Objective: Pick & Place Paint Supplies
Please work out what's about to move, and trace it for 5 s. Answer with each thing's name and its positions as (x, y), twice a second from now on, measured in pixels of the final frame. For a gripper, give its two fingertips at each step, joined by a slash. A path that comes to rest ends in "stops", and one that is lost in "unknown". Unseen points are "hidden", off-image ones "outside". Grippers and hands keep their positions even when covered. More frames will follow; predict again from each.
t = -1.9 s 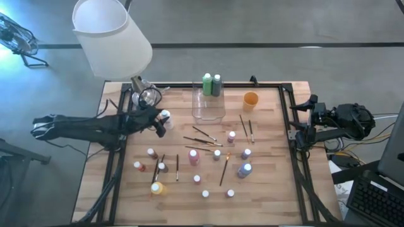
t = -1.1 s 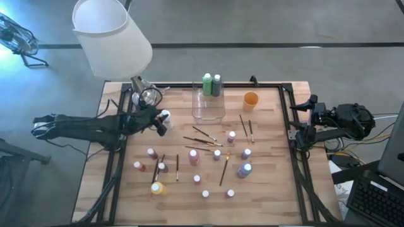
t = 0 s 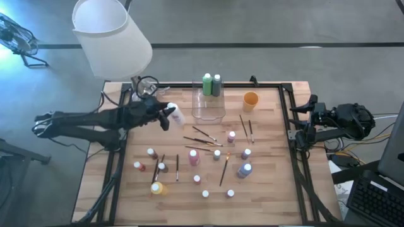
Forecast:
white paint bottle: (176, 114) (189, 105) (194, 100) (197, 95) (198, 91) (198, 88) stops
robot's left gripper: (171, 102)/(174, 106) (185, 93)/(188, 98) (193, 87)/(197, 90) (194, 84)/(198, 87) (193, 81)/(198, 83) (194, 77)/(199, 79) (195, 75)/(200, 77) (195, 75)/(199, 77) (195, 75)/(199, 77) (194, 74)/(200, 76) (196, 69)/(202, 71)

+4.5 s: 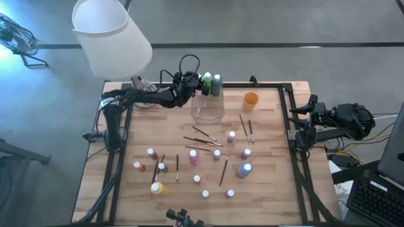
robot's left gripper: (194, 74)/(200, 76) (196, 69)/(202, 71) (203, 66)/(208, 70) (200, 83)/(204, 91) (189, 115)/(190, 125) (166, 162)/(164, 173) (149, 185)/(145, 195) (154, 192)/(151, 202) (154, 187)/(153, 197) (152, 179)/(153, 193) (154, 179)/(155, 192)

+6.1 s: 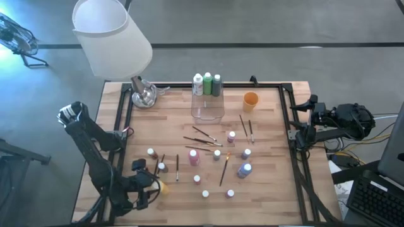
yellow paint bottle: (160, 187) (160, 187) (161, 187) (171, 177) (185, 138) (195, 109) (198, 101) (199, 96) stops
robot's left gripper: (159, 178)/(160, 190) (159, 182)/(160, 188) (159, 184)/(159, 190) (168, 172)/(169, 179) (178, 134)/(181, 140) (189, 99)/(193, 104) (196, 88)/(200, 92) (198, 85)/(202, 88) stops

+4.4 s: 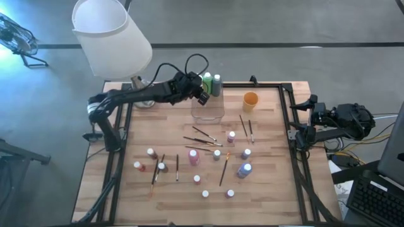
robot's left gripper: (196, 82)/(200, 85) (197, 83)/(201, 86) (197, 82)/(201, 85) (196, 79)/(199, 82) (195, 80)/(199, 83) (192, 81)/(199, 84) (193, 75)/(199, 78) (192, 84)/(197, 91) (186, 102)/(190, 110) (182, 115)/(186, 124) (180, 121)/(184, 129)

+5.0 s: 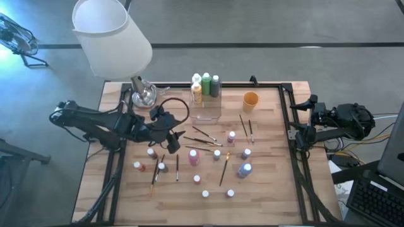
robot's left gripper: (180, 121)/(184, 129) (179, 121)/(184, 130) (177, 122)/(182, 131) (178, 135)/(182, 145) (183, 145)/(185, 155) (182, 146)/(184, 156) (184, 150)/(186, 159) (189, 151)/(190, 160) (191, 146)/(193, 156) (193, 147)/(195, 156) (194, 146)/(196, 155)

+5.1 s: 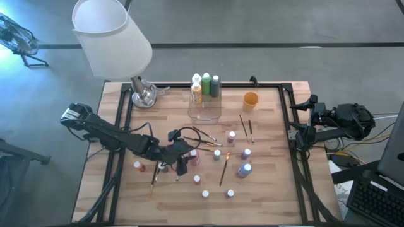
large pink paint bottle: (194, 158) (194, 156) (194, 156) (201, 148) (207, 119) (208, 98) (210, 94) (208, 92) stops
robot's left gripper: (194, 147)/(196, 155) (194, 148)/(196, 153) (194, 147)/(196, 153) (201, 139)/(202, 145) (206, 107)/(208, 113) (202, 87)/(205, 91) (206, 83)/(209, 86) (206, 79)/(210, 82) (204, 77)/(207, 80) (204, 80)/(207, 83) (204, 81)/(207, 84)

